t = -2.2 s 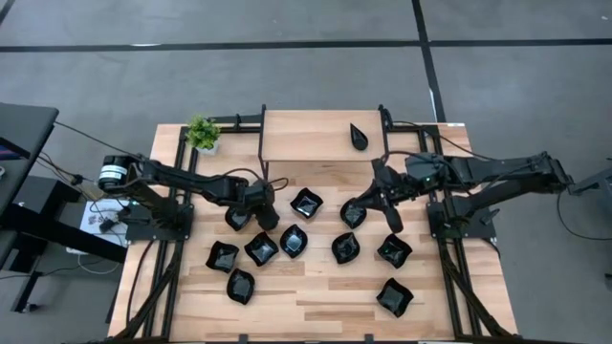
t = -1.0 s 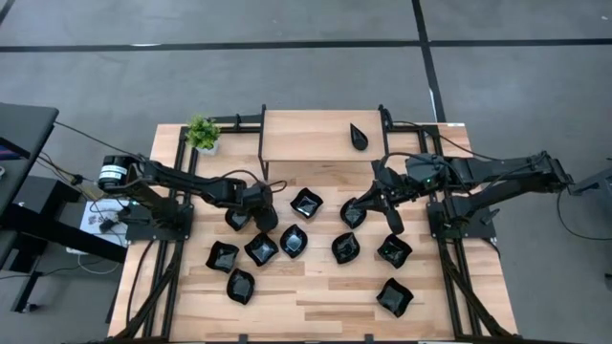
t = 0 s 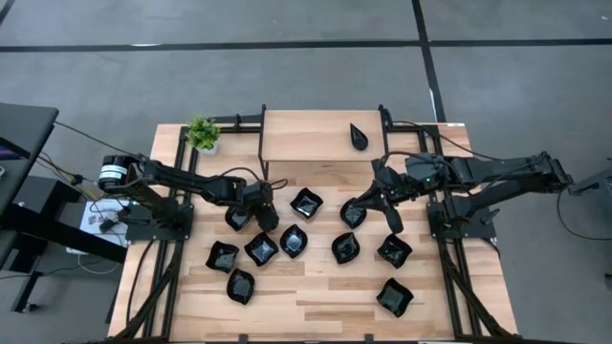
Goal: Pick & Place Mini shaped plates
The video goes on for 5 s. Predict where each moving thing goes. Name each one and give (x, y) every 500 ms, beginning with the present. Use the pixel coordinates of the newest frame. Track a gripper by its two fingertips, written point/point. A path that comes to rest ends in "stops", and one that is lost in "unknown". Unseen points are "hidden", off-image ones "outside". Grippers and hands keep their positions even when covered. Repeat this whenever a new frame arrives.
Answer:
black teardrop dish: (269, 218) (271, 218) (271, 218) (271, 218) (271, 218) (272, 218) (273, 217) (275, 214) (280, 205) (283, 203) (286, 204)
robot's left gripper: (267, 211)/(269, 214) (269, 212)/(269, 212) (269, 211)/(271, 213) (268, 211)/(272, 215) (270, 211)/(273, 215) (272, 213)/(272, 213) (273, 212)/(273, 212) (276, 207)/(277, 208) (278, 197)/(278, 197) (283, 196)/(283, 196) (286, 195)/(286, 195)
robot's right gripper: (353, 207)/(353, 206) (353, 207)/(353, 206) (353, 207)/(353, 206) (353, 208)/(353, 207) (354, 209)/(354, 208) (354, 209)/(354, 208) (354, 209)/(354, 208) (354, 208)/(354, 207) (347, 196)/(347, 194) (322, 210)/(322, 210) (306, 201)/(307, 201)

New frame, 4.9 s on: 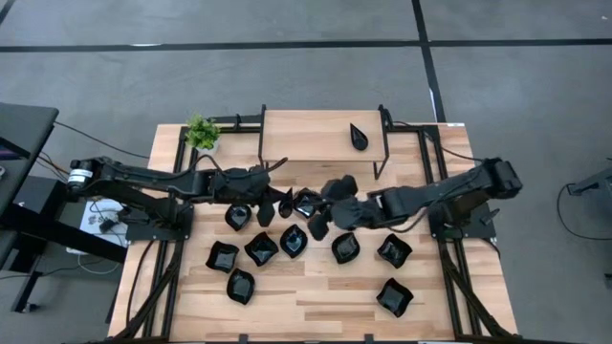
robot's right gripper: (308, 200)/(308, 200) (295, 208)/(301, 201) (289, 200)/(299, 190) (287, 206)/(294, 197) (281, 206)/(287, 198) (281, 205)/(286, 199) (282, 205)/(286, 200) (286, 209)/(291, 203) (287, 201)/(291, 195) (286, 200)/(291, 194) (282, 204)/(287, 198)

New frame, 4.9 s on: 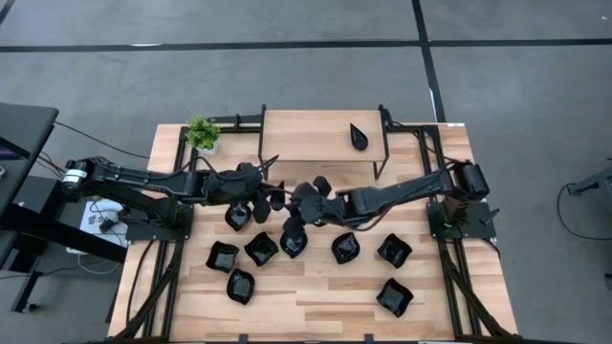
black teardrop dish: (277, 198) (277, 198) (278, 199) (280, 198) (281, 197) (280, 201) (285, 198) (310, 178) (342, 148) (353, 139) (359, 136)
robot's right gripper: (284, 207)/(288, 201) (281, 204)/(286, 198) (279, 195)/(285, 190) (281, 194)/(283, 192) (282, 192)/(282, 191) (281, 192)/(281, 192) (285, 190)/(285, 190) (308, 176)/(308, 176) (342, 138)/(342, 138) (356, 128)/(356, 128) (356, 128)/(356, 128)

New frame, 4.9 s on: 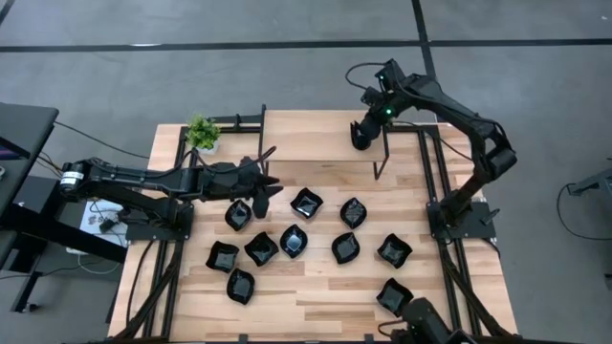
robot's left gripper: (280, 180)/(283, 187) (279, 179)/(283, 186) (279, 179)/(283, 186) (279, 179)/(283, 186) (278, 184)/(282, 190) (276, 197)/(279, 205) (272, 219)/(273, 228) (261, 247)/(259, 256) (252, 262)/(250, 271) (251, 262)/(249, 272) (253, 255)/(252, 265)
robot's right gripper: (357, 128)/(357, 128) (356, 127)/(356, 127) (355, 127)/(356, 126) (351, 124)/(352, 123) (338, 127)/(338, 127) (336, 145)/(336, 145) (344, 190)/(344, 190) (349, 235)/(349, 235) (357, 278)/(357, 278) (395, 257)/(396, 257) (395, 235)/(395, 235)

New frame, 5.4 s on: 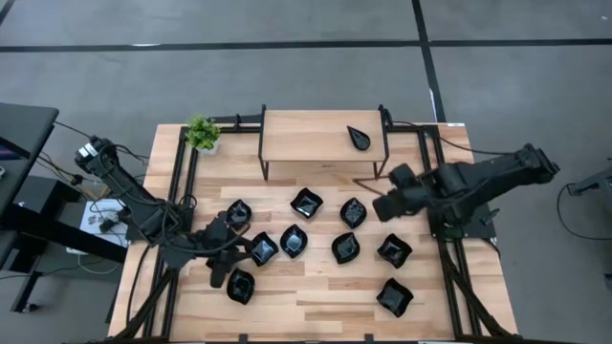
robot's left gripper: (255, 243)/(255, 253) (260, 229)/(262, 237) (259, 222)/(260, 230) (258, 221)/(259, 229) (255, 220)/(256, 228) (255, 222)/(256, 229) (255, 224)/(256, 232) stops
robot's right gripper: (386, 199)/(387, 199) (369, 200)/(370, 200) (364, 204)/(366, 203) (359, 209)/(363, 206) (359, 213)/(363, 210) (358, 213)/(360, 212) (357, 214)/(361, 212) (352, 213)/(359, 209) (353, 217)/(360, 213) (349, 218)/(355, 215) (352, 216)/(355, 215)

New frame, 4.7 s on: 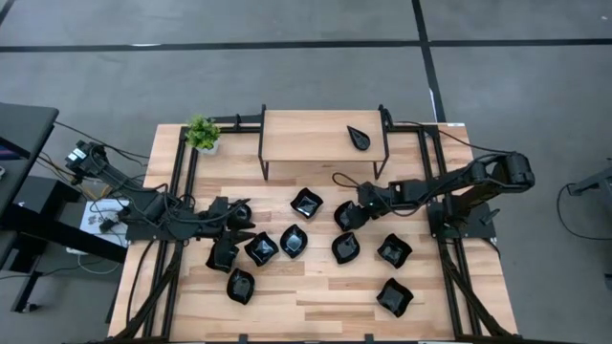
black leaf-shaped bowl: (347, 216) (345, 218) (341, 218) (328, 212) (312, 203) (318, 168) (326, 147) (329, 139) (329, 136) stops
robot's left gripper: (256, 227)/(256, 235) (256, 226)/(256, 235) (256, 226)/(256, 235) (256, 226)/(256, 234) (256, 223)/(257, 231) (256, 219)/(257, 227) (255, 207)/(257, 214) (257, 200)/(260, 206) (261, 203)/(265, 209) stops
robot's right gripper: (350, 217)/(355, 215) (353, 216)/(354, 215) (353, 214)/(353, 214) (338, 207)/(338, 207) (319, 195)/(319, 195) (327, 160)/(327, 160) (337, 136)/(337, 136) (340, 131)/(340, 131) (334, 127)/(334, 127) stops

